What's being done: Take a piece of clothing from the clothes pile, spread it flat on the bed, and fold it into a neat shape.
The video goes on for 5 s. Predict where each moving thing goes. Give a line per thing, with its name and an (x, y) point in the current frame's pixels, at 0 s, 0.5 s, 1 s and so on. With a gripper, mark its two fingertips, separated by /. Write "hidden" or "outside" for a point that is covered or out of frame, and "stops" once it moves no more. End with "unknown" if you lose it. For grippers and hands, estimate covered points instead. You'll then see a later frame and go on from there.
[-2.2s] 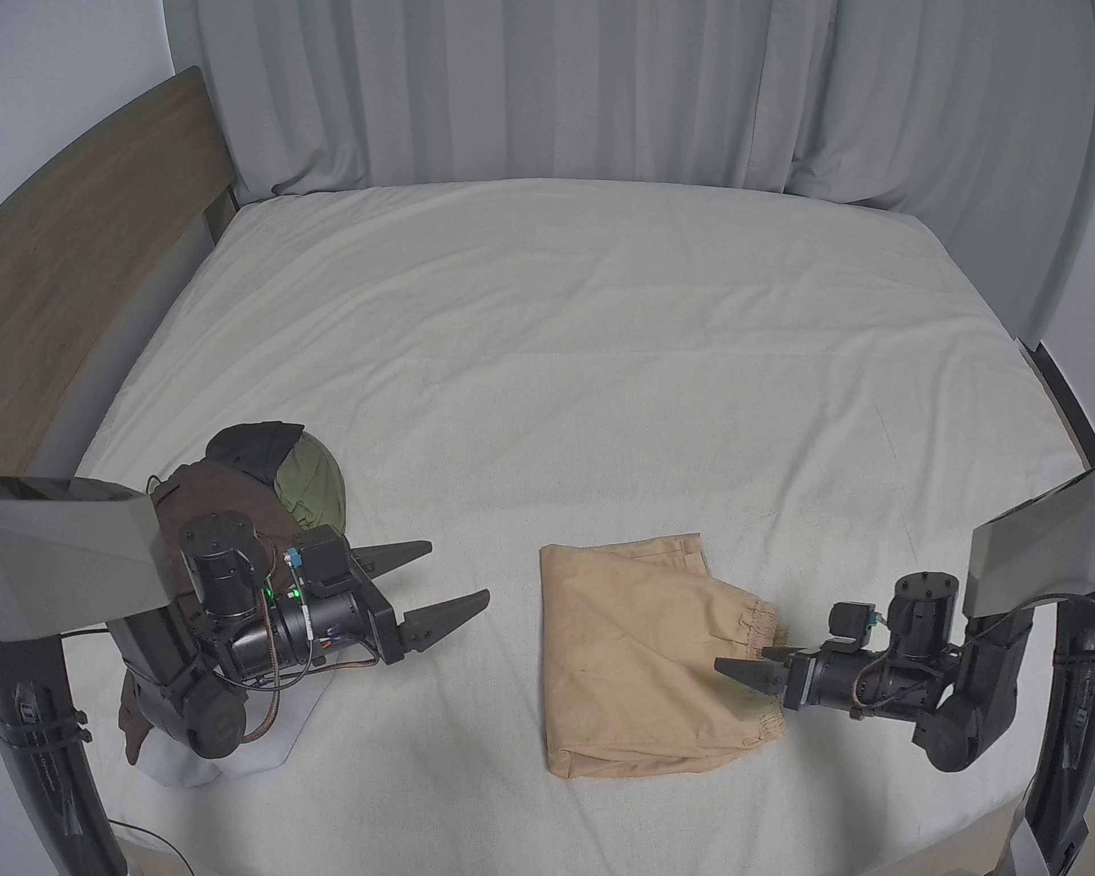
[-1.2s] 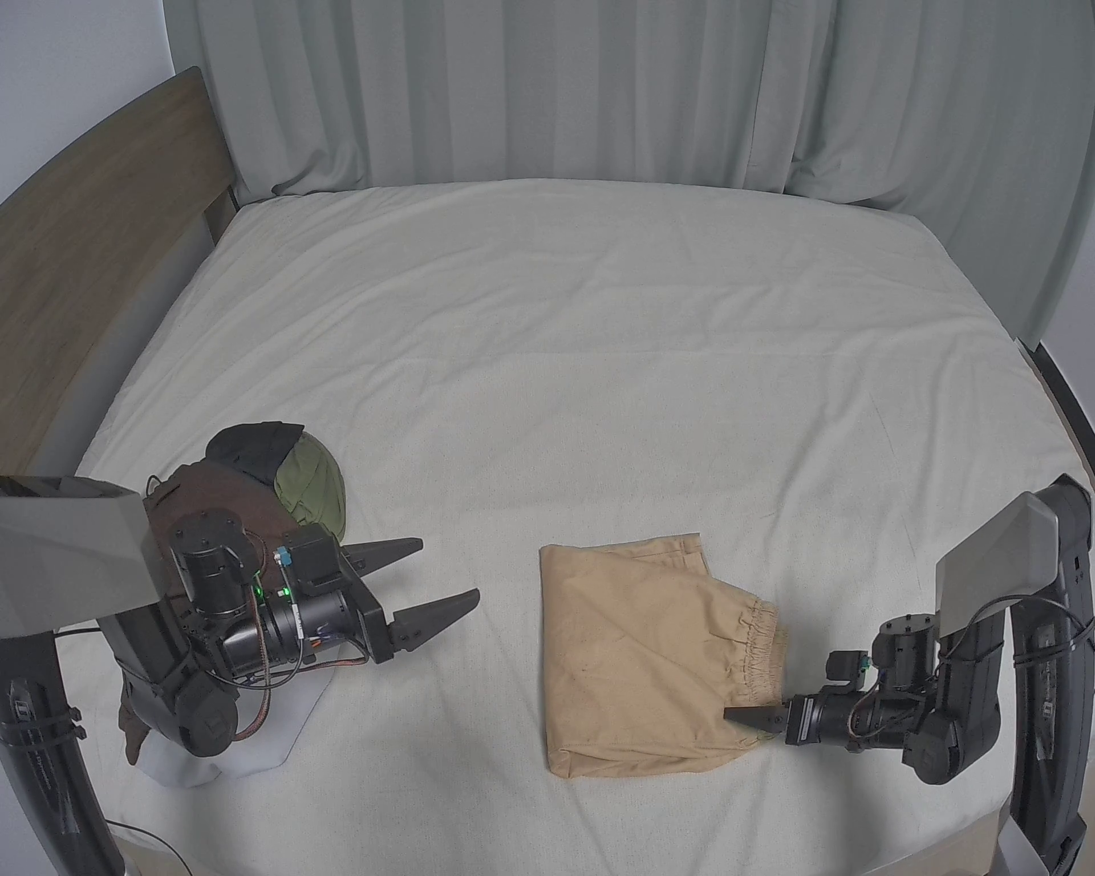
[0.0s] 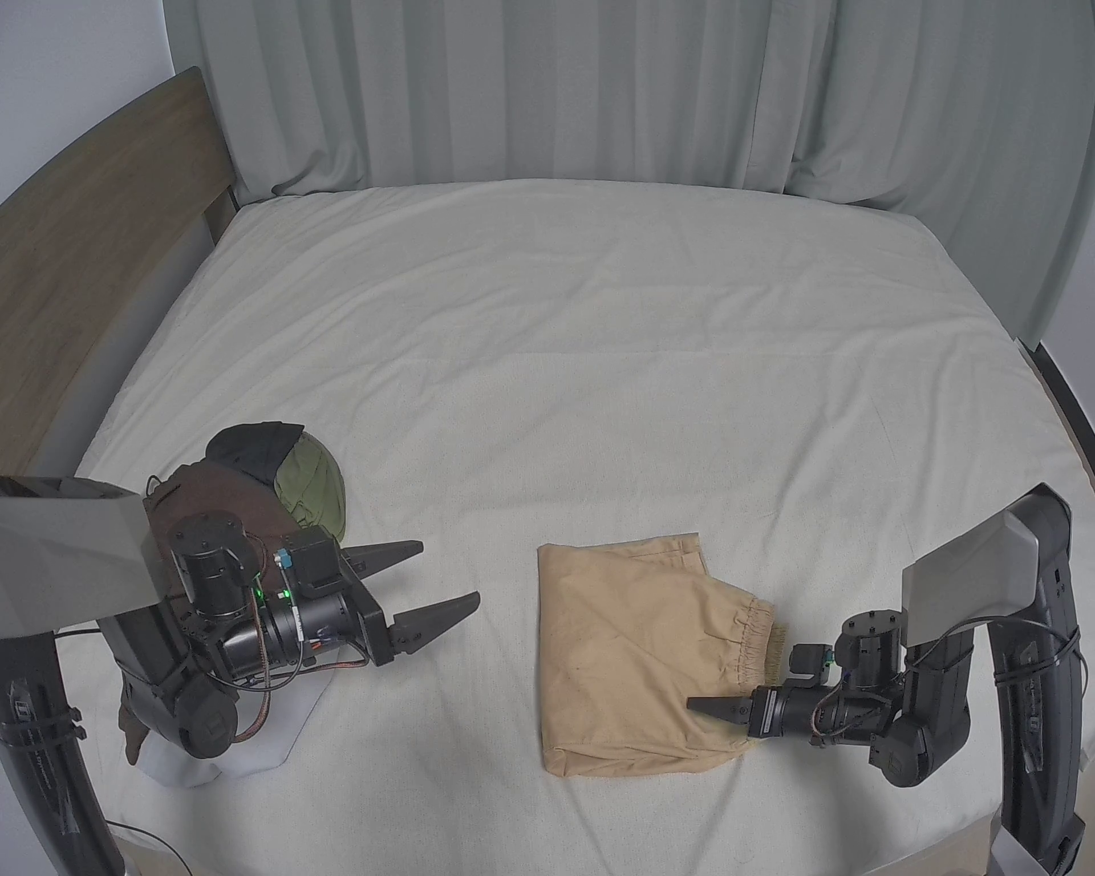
folded khaki shorts: (643, 657) (648, 649) (652, 642) (663, 630) (661, 614) (656, 598) (641, 551) (628, 528) (607, 497) (584, 463) (568, 431)
robot's left gripper: (422, 549)/(476, 600) (422, 549)/(476, 599) (422, 548)/(476, 599) (422, 548)/(476, 599) (418, 541)/(470, 593) (391, 516)/(441, 569) (383, 504)/(432, 557) (363, 497)/(411, 548) (355, 497)/(402, 547) (349, 496)/(396, 545) (346, 496)/(392, 544)
robot's right gripper: (688, 702)/(727, 701) (704, 701)/(713, 701) (705, 652)/(714, 650) (707, 615)/(715, 613) (700, 594)/(707, 591) (690, 564)/(695, 561) (679, 493)/(683, 493) (663, 463)/(666, 464) (637, 439)/(642, 440) (609, 404)/(614, 407) (599, 372)/(603, 378)

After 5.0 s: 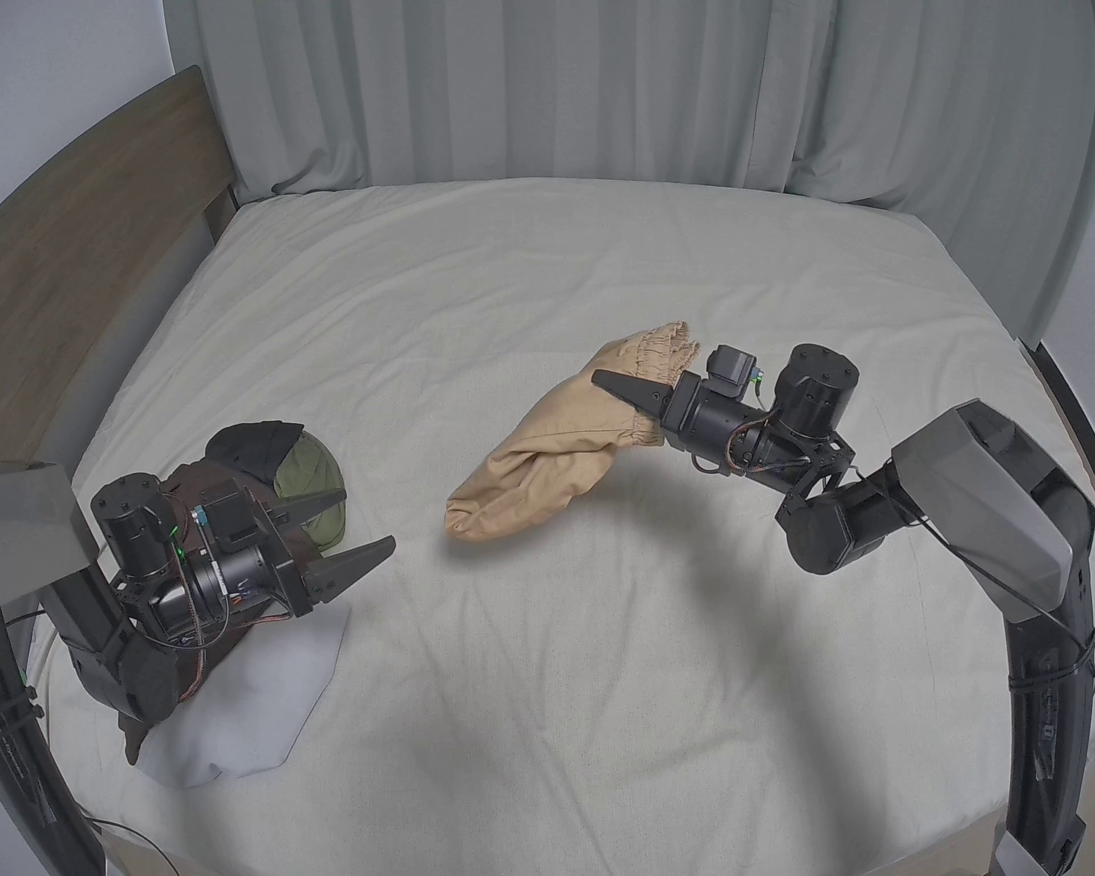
folded khaki shorts: (568, 431) (574, 440) (582, 461) (589, 494) (589, 510) stops
robot's left gripper: (346, 496)/(392, 544) (347, 501)/(393, 548) (349, 504)/(395, 552) (349, 506)/(395, 553) (350, 506)/(396, 554) (351, 506)/(397, 554) (350, 504)/(395, 552) (352, 507)/(399, 558) (353, 508)/(399, 560) (350, 509)/(396, 560) (357, 504)/(404, 566)
robot's right gripper: (599, 372)/(603, 378) (604, 358)/(609, 364) (626, 418)/(631, 423) (639, 475)/(644, 479) (636, 517)/(641, 521) (638, 524)/(643, 528) (638, 535)/(663, 552) (716, 499)/(738, 517) (685, 476)/(707, 491) (653, 520)/(677, 531) (656, 482)/(685, 498)

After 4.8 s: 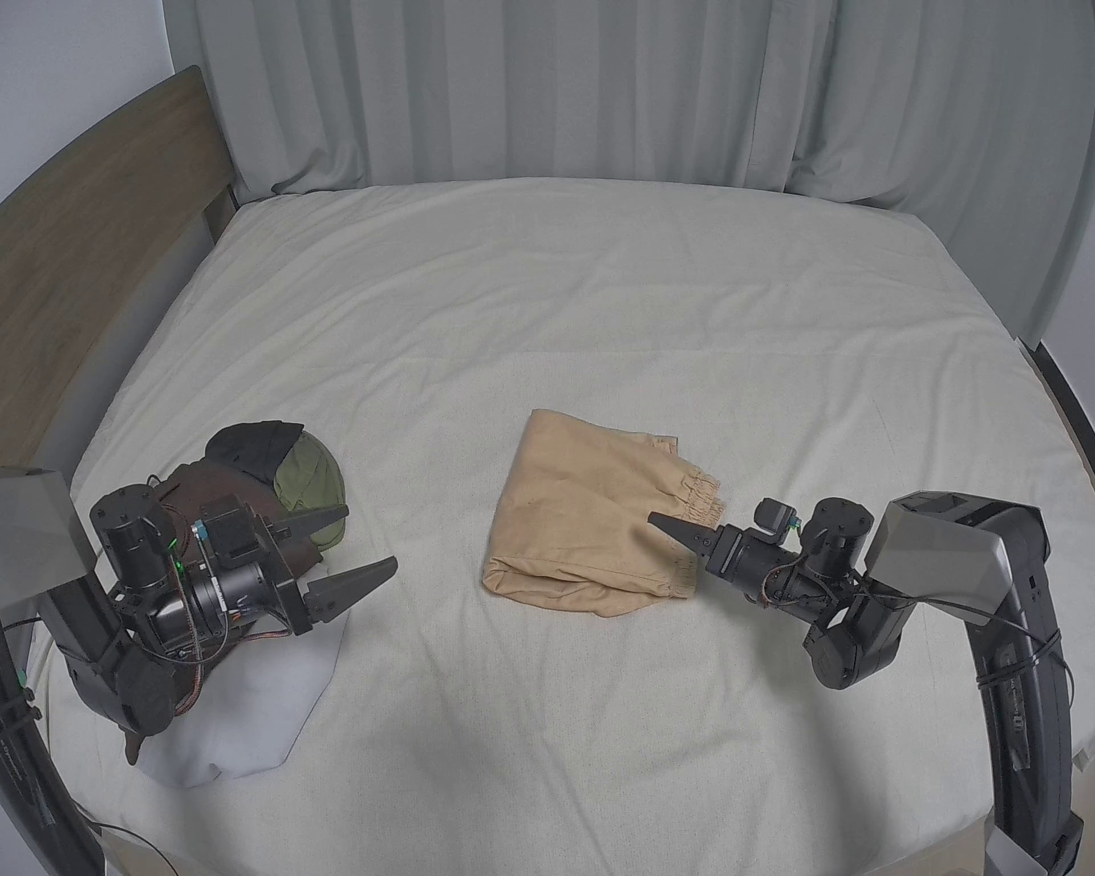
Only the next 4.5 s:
robot's left gripper: (348, 513)/(394, 565) (406, 501)/(454, 605) (372, 543)/(425, 732) (158, 572)/(190, 754) (81, 661)/(130, 810) (107, 743)/(180, 852) (93, 749)/(172, 837) (55, 734)/(137, 786) (48, 734)/(124, 775) (48, 734)/(124, 775)
robot's right gripper: (654, 514)/(681, 528) (701, 435)/(735, 445) (951, 435)/(942, 406) outside/(1079, 551) (1059, 797)/(1073, 676) (1050, 718)/outside (1042, 722)/outside (1035, 729)/(1091, 693) stops

